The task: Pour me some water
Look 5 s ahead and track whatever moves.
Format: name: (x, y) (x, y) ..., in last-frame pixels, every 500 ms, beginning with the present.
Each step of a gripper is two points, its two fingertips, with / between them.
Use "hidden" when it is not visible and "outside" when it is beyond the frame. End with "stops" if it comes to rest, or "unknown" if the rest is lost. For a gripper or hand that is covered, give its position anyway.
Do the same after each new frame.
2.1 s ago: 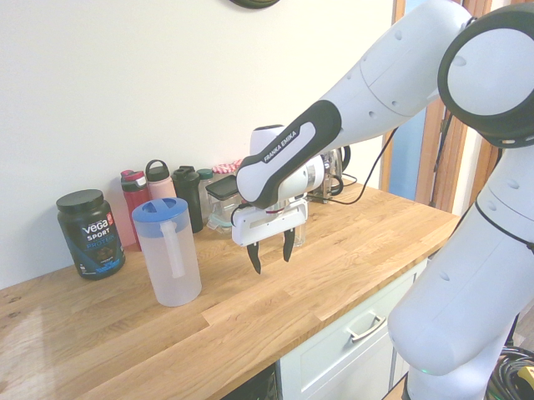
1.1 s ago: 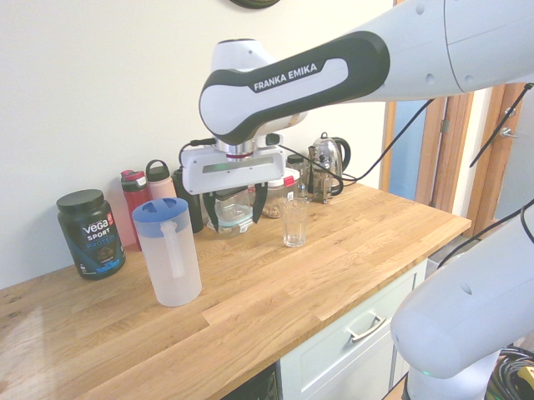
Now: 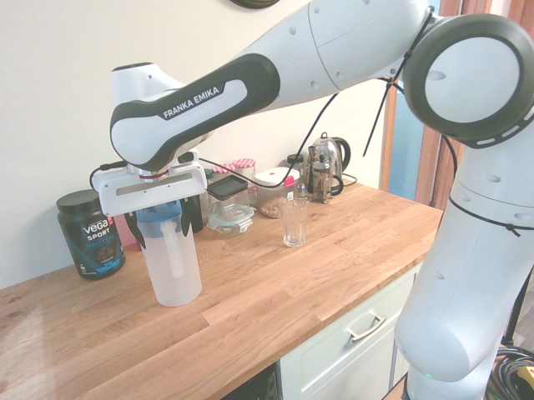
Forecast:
translucent pitcher with blue lid: (169, 252) (168, 250) (168, 250) (166, 250) (166, 245) (195, 219) (255, 178) (300, 152) (322, 151) (341, 159) (341, 182)
robot gripper: (145, 248)/(185, 237) (149, 253)/(186, 242) (166, 259)/(188, 253) (169, 260)/(182, 253) (172, 250)/(184, 242) (208, 219)/(217, 213) (275, 174)/(281, 168) (323, 145)/(326, 141) (345, 142)/(346, 139) (365, 150)/(363, 146) (363, 174)/(361, 169)

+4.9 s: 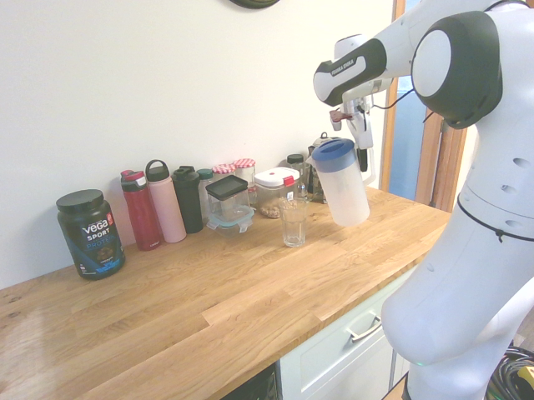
translucent pitcher with blue lid: (342, 181) (333, 189) (336, 195) (333, 193) (336, 196) (337, 197) (337, 197) (330, 195) (288, 183) (246, 171) (207, 179)
robot gripper: (365, 173)/(362, 168) (355, 182)/(353, 177) (356, 185)/(353, 179) (355, 183)/(352, 177) (359, 180)/(355, 175) (359, 181)/(356, 176) (358, 181)/(355, 176) (350, 180)/(347, 174) (310, 164)/(311, 158) (269, 148)/(275, 143) (231, 159)/(239, 154)

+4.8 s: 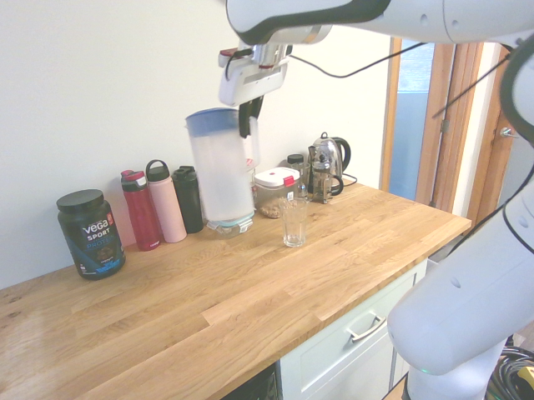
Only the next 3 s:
translucent pitcher with blue lid: (221, 164) (187, 202) (178, 230) (181, 242) (178, 246) stops
robot gripper: (244, 138)/(253, 133) (212, 191)/(219, 185) (202, 224)/(209, 217) (200, 237)/(213, 228) (194, 241)/(219, 228) (192, 239)/(224, 222) (194, 234)/(225, 217)

